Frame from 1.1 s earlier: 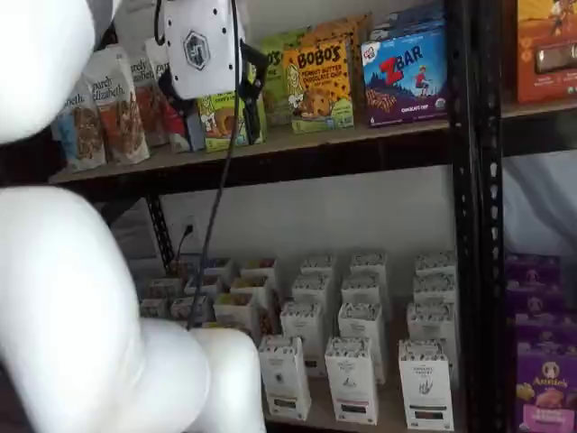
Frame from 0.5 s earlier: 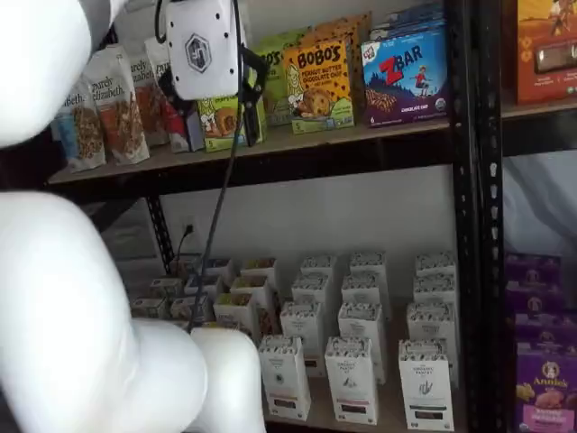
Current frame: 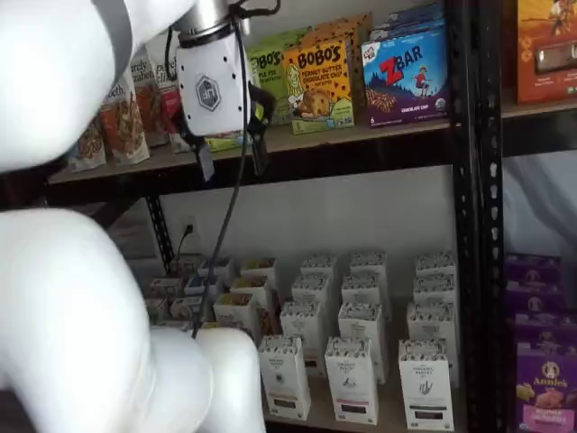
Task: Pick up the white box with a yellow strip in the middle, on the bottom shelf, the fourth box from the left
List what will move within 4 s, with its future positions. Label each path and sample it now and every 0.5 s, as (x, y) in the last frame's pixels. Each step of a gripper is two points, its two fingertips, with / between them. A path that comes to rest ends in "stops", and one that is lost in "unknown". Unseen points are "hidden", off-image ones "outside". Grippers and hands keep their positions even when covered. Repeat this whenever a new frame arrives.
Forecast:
gripper: (211, 171)/(261, 166) (221, 212)/(267, 209) (219, 253)/(262, 252) (223, 275)/(263, 275) (232, 288)/(269, 288) (239, 308)/(274, 308) (246, 326)/(280, 326) (250, 330)/(283, 332) (257, 331)/(289, 333)

